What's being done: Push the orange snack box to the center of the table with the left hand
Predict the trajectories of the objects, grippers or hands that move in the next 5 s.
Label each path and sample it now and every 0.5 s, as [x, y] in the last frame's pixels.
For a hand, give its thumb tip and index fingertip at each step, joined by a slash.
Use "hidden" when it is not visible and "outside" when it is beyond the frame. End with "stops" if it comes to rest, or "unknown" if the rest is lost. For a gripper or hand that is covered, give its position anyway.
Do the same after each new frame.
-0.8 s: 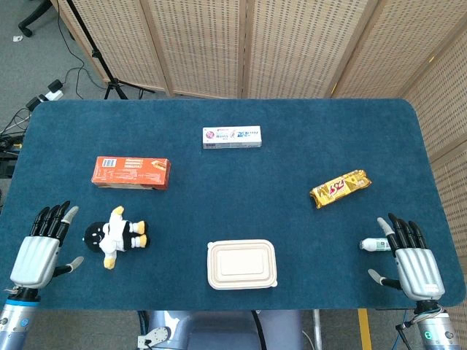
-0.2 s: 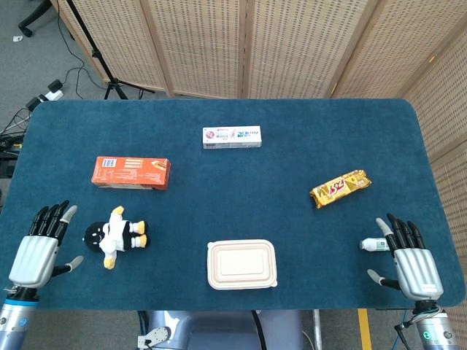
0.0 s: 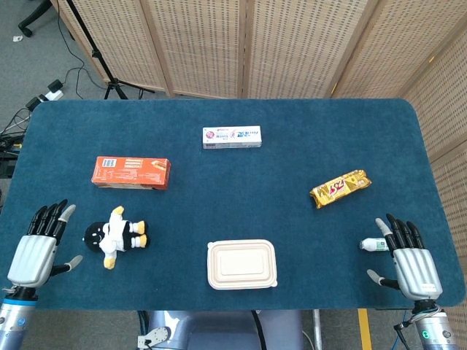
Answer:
orange snack box: [131, 173] [131, 173] [131, 173] [131, 173] [131, 173] [131, 173] [131, 173] [134, 173] [143, 175] [160, 180] [177, 185]
left robot hand: [81, 257]/[74, 206] [80, 256]/[72, 204] [82, 240]/[66, 187] [78, 205]/[58, 165] [76, 172]/[56, 146] [92, 174]/[74, 149] [101, 180]/[85, 153] [110, 184]/[96, 156] [122, 187]/[110, 157] [137, 193]/[127, 162] [152, 199]/[144, 167]

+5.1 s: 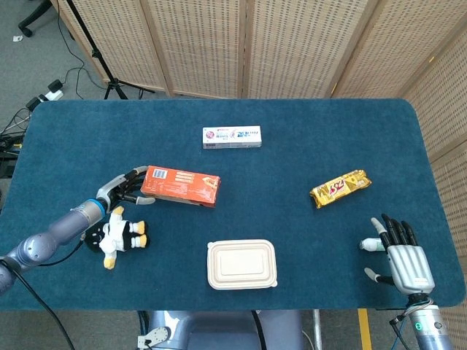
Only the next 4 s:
orange snack box: [181, 186] [198, 192] [211, 196] [225, 200] [235, 203] [241, 205] stops
left robot hand: [155, 200]/[147, 168] [168, 207]/[163, 174] [181, 212]/[177, 178] [194, 214]/[190, 180] [203, 220]/[200, 186] [208, 224]/[205, 189] [182, 208]/[176, 165] [126, 203]/[117, 151] [85, 232]/[75, 182]

